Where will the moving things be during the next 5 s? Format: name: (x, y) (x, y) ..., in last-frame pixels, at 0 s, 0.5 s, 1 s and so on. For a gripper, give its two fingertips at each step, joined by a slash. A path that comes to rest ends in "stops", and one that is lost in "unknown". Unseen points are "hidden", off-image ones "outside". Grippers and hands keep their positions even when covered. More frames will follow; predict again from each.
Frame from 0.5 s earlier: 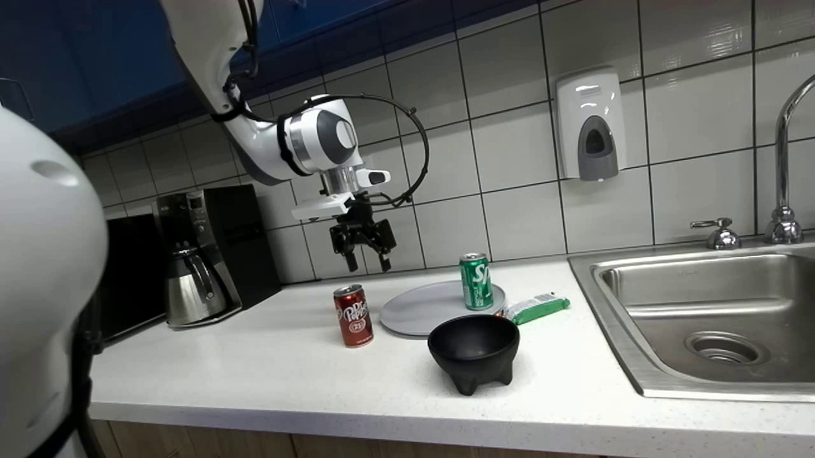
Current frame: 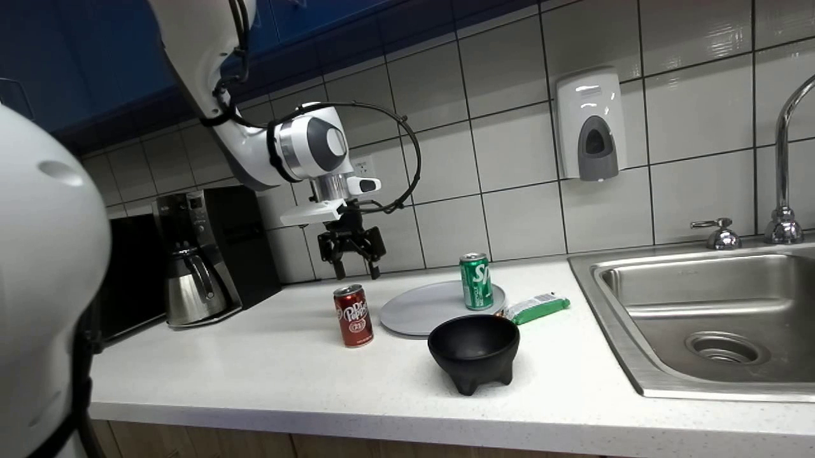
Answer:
red Dr Pepper can: (354, 316) (354, 316) (354, 316) (354, 316) (354, 316) (354, 316) (354, 315) (354, 314) (355, 296) (369, 280) (390, 277)
gripper: (375, 277)/(342, 278) (369, 284)/(334, 286) (367, 287)/(331, 288) (374, 289)/(338, 290) (374, 290)/(337, 291) (372, 295)/(334, 296) (368, 300)/(335, 301) (365, 301)/(340, 302) (366, 283)/(342, 284) (379, 268)/(355, 269) (407, 261)/(382, 262)

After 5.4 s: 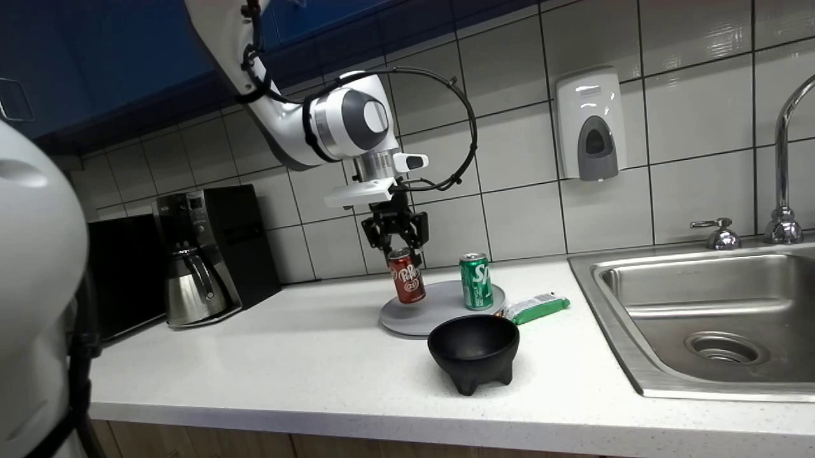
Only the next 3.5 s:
gripper: (417, 264)/(393, 265) (424, 270)/(400, 271) (427, 272)/(401, 273) (432, 260)/(397, 262) (420, 252)/(385, 254) (387, 254)/(351, 256) (352, 259)/(317, 260) unknown

